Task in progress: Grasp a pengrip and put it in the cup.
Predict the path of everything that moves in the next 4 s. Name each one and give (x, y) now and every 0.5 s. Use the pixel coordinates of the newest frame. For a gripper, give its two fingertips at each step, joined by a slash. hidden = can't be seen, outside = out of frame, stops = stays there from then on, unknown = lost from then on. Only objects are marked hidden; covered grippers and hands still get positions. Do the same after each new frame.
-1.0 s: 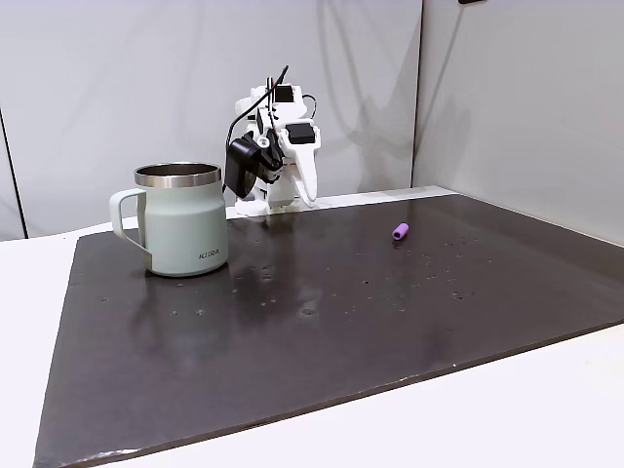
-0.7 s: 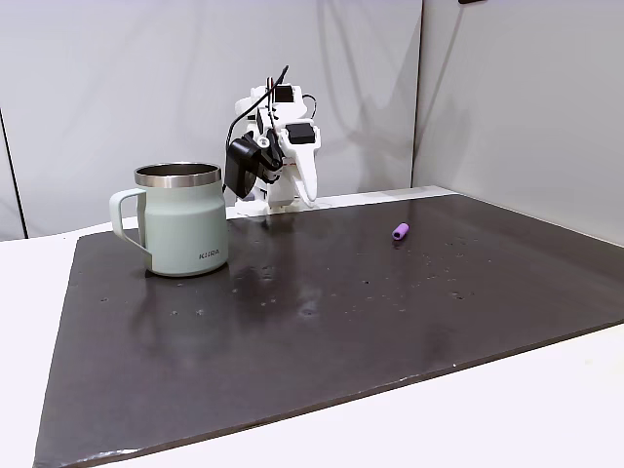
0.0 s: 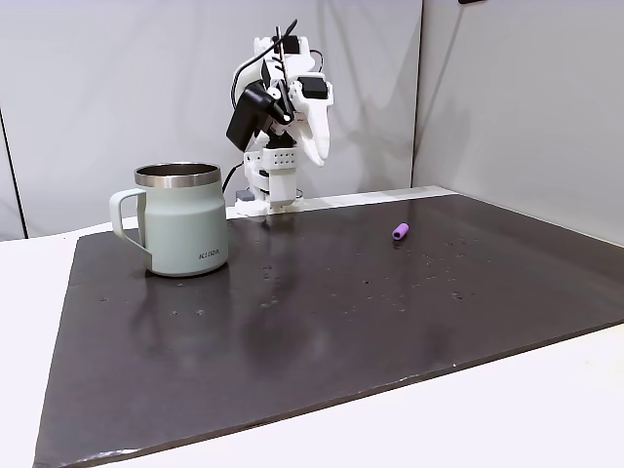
purple pen grip: (401, 231) (401, 231) (401, 231) (401, 231) (398, 230) (394, 228) (377, 191) (337, 156) (261, 97)
white robot gripper: (321, 165)/(325, 159) (333, 178)/(339, 174) (366, 214)/(391, 219) (381, 223)/(411, 230) (385, 226)/(410, 232) (385, 229)/(403, 231) (368, 192)/(385, 195) (329, 156)/(346, 158) (254, 96)/(273, 100)

